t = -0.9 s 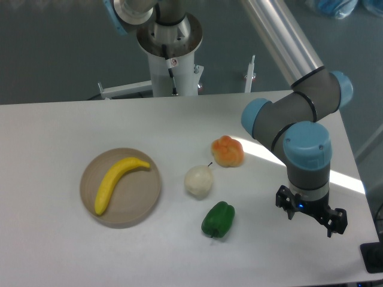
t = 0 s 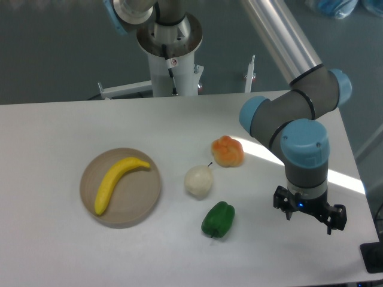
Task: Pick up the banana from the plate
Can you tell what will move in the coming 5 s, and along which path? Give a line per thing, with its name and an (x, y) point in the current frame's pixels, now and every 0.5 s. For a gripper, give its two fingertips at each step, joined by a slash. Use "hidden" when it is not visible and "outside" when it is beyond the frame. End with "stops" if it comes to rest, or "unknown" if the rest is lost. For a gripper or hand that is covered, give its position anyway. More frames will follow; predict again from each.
gripper: (331, 230)/(293, 217) (308, 231)/(270, 222) (260, 209)/(224, 202) (195, 195)/(165, 184) (154, 187)/(127, 172) (138, 183)/(111, 170) (129, 181)/(103, 168) (127, 181)/(101, 167) (122, 180)/(107, 172) stops

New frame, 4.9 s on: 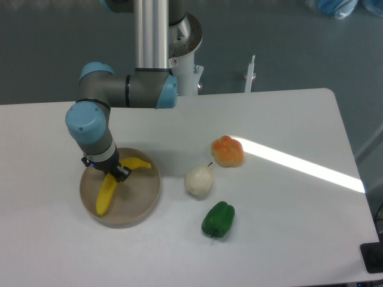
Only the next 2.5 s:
yellow banana: (116, 179) (117, 179) (158, 173) (214, 155) (233, 152) (253, 148)
gripper: (120, 179)/(109, 173) (119, 178)/(110, 174) (151, 178)/(141, 174) (218, 156)/(207, 151) (248, 145)/(236, 140) (255, 150)/(244, 145)

